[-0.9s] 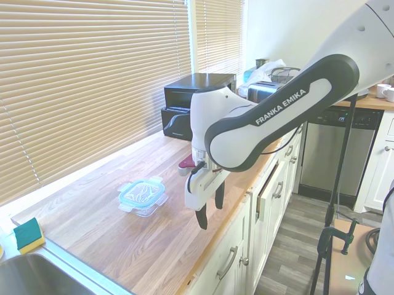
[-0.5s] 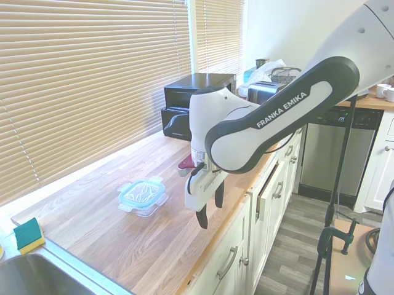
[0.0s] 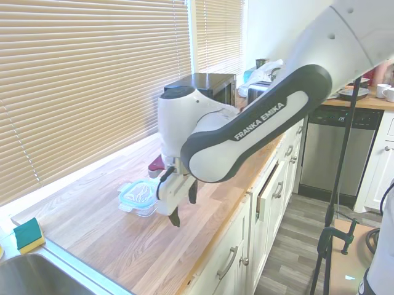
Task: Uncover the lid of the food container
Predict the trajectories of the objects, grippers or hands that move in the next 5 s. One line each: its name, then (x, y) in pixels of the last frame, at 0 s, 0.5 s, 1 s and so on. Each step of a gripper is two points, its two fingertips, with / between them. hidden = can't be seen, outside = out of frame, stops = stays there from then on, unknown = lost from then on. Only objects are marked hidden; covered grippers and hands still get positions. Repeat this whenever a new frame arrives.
robot gripper: (178, 226)/(193, 203) (135, 226)/(152, 202) (122, 219)/(141, 196) (116, 216)/(134, 193) (115, 220)/(133, 196) (114, 218)/(132, 195) (115, 218)/(133, 195) (119, 217)/(136, 196) (127, 210)/(136, 198) (131, 204)/(133, 201) (130, 202)/(132, 199)

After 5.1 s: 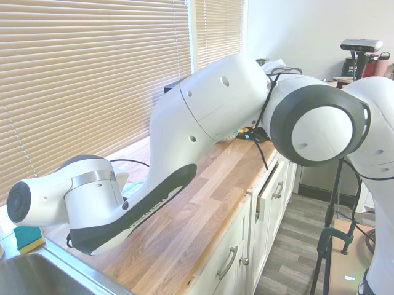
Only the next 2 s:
clear lid with blue rim: (141, 194) (144, 180) (149, 167) (171, 162) (194, 156)
robot gripper: (130, 202)/(132, 199) (131, 174)/(134, 171) (139, 154)/(142, 151) (162, 148)/(165, 146) (185, 143)/(188, 141)

